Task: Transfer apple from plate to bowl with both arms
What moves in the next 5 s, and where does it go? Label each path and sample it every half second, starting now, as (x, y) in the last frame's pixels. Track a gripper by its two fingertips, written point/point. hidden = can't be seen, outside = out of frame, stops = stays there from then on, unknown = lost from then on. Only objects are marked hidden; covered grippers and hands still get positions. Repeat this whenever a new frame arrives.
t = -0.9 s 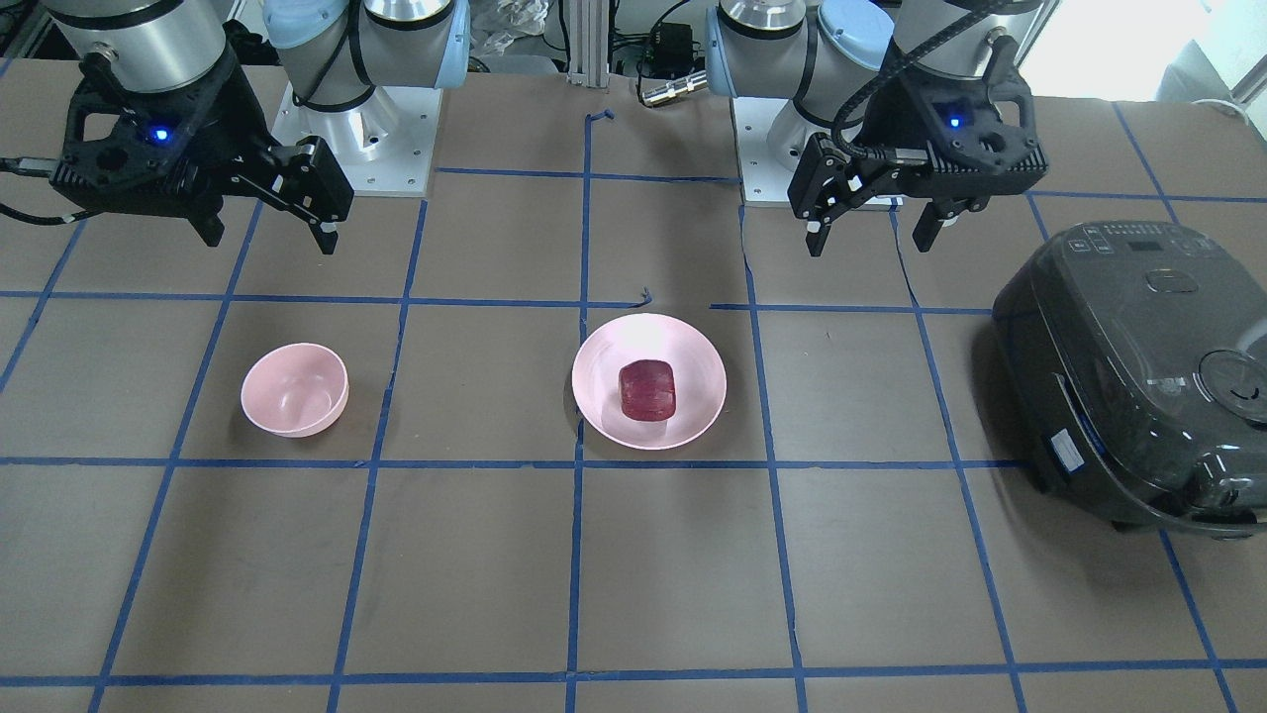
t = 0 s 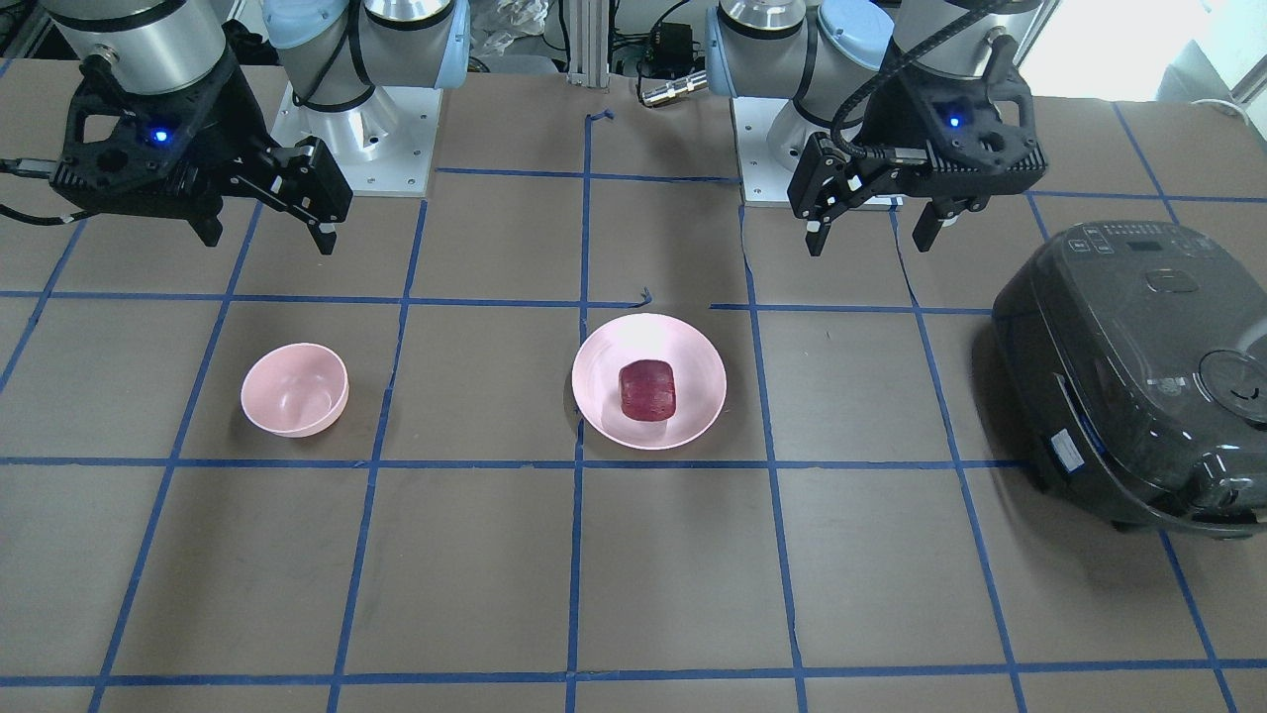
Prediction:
small pink bowl: (295, 388) (295, 388) (295, 388) (295, 388) (295, 388) (295, 388) (295, 388) (295, 388) (295, 388) (302, 388) (350, 390)
robot's left gripper: (914, 245)/(816, 251) (915, 246)/(817, 251) (915, 245)/(818, 250) (921, 244)/(822, 249) (915, 256)/(818, 263) (819, 304)/(728, 312) (723, 344)/(642, 352) (686, 369)/(614, 372) (677, 396)/(608, 395) (674, 399)/(616, 395) (672, 402)/(620, 399)
robot's right gripper: (325, 247)/(221, 239) (325, 246)/(220, 239) (325, 246)/(221, 239) (325, 246)/(221, 239) (310, 254)/(206, 245) (210, 296)/(114, 290) (202, 350)/(124, 343) (257, 380)/(189, 374) (284, 395)/(226, 391) (265, 396)/(250, 395) (313, 390)/(311, 390)

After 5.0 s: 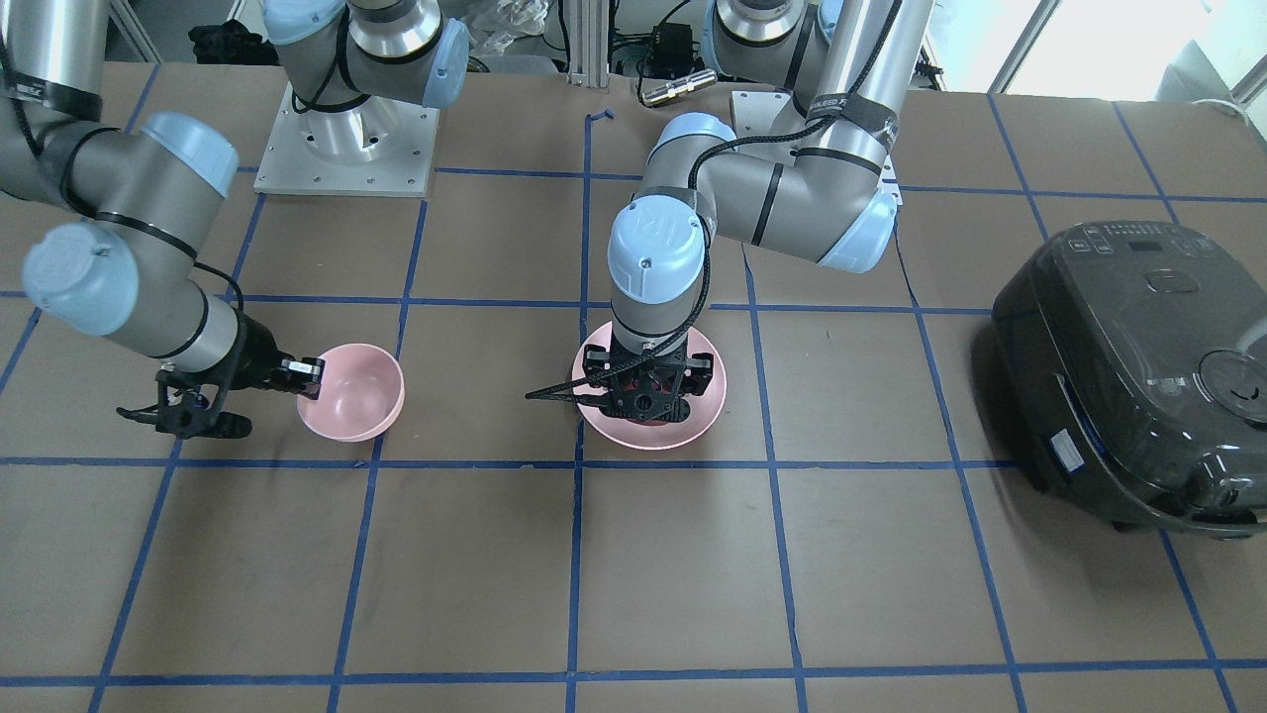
dark red apple: (647, 394) (646, 401) (602, 393) (550, 382) (490, 368) (470, 378) stops
small pink bowl: (350, 390) (413, 381) (445, 381) (469, 382) stops
robot's left gripper: (672, 402)/(620, 399) (668, 408)/(612, 407) (637, 399)/(581, 404) (578, 377)/(521, 387) (504, 353)/(450, 366) (498, 367)/(447, 380) (505, 363)/(435, 380) (525, 320)/(445, 322) (622, 226)/(533, 212) (808, 220)/(713, 218) (890, 232)/(791, 232)
robot's right gripper: (313, 390)/(311, 390) (407, 376)/(405, 375) (440, 373)/(415, 373) (393, 387)/(318, 383) (305, 376)/(223, 364) (260, 351)/(174, 334) (249, 350)/(164, 332) (241, 346)/(154, 326) (243, 307)/(150, 289) (291, 290)/(193, 278) (306, 285)/(207, 276)

